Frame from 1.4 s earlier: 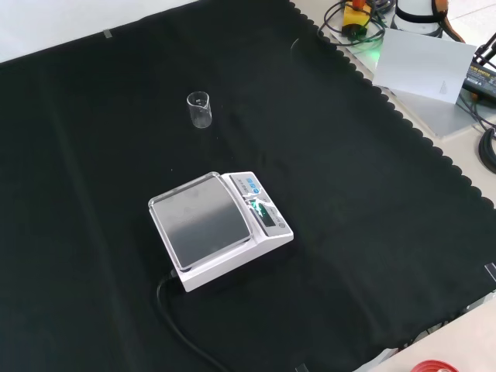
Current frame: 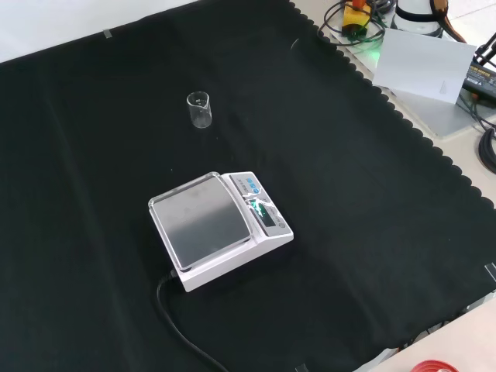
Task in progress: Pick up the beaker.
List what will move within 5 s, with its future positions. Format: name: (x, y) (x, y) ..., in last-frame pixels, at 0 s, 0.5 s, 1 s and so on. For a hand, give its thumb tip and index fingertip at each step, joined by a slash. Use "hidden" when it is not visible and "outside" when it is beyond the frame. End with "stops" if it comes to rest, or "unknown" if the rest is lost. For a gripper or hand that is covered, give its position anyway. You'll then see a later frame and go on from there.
white five-fingered robot hand: outside outside outside (256, 26)/(224, 19) (247, 41)/(210, 28) (239, 66)/(201, 58) (241, 79)/(199, 72) (239, 88)/(195, 82) (227, 96)/(183, 90) (219, 101)/(176, 96) (222, 106)/(180, 103)

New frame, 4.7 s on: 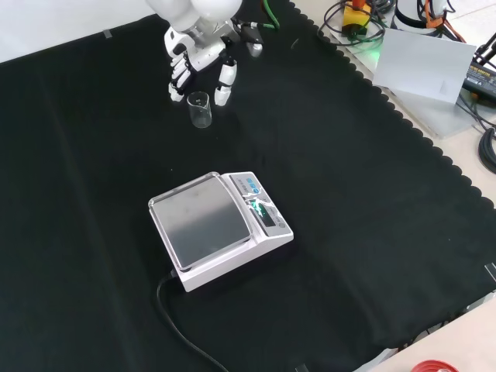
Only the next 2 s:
white five-fingered robot hand: (219, 103)/(177, 99) (223, 108)/(181, 105) (218, 110)/(184, 111) (214, 110)/(188, 113) (213, 112)/(188, 114)

